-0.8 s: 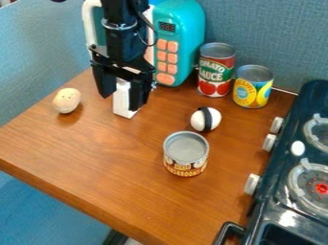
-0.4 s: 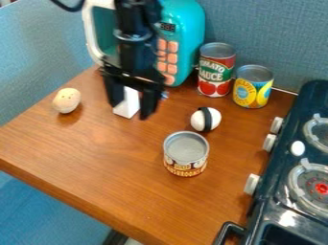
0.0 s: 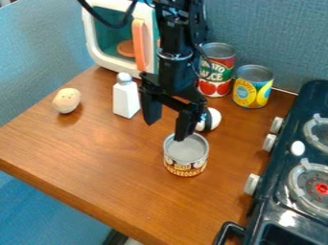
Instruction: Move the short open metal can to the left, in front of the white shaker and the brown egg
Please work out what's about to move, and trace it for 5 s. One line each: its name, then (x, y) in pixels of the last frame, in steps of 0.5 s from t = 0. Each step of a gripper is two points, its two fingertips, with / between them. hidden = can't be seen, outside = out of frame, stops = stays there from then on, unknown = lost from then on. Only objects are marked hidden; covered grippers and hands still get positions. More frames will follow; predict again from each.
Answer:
short mushroom can: (186, 154) (186, 154) (186, 154) (186, 154) (183, 154) (143, 157) (112, 150) (95, 145) stops
black robot gripper: (150, 125)/(178, 141) (165, 137)/(195, 152) (181, 148)/(212, 163) (182, 156)/(212, 170) (179, 157)/(210, 170) (134, 159)/(167, 174) (99, 153)/(131, 165) (80, 139)/(112, 151) (95, 135)/(126, 149) (117, 135)/(147, 150) (139, 135)/(168, 152)

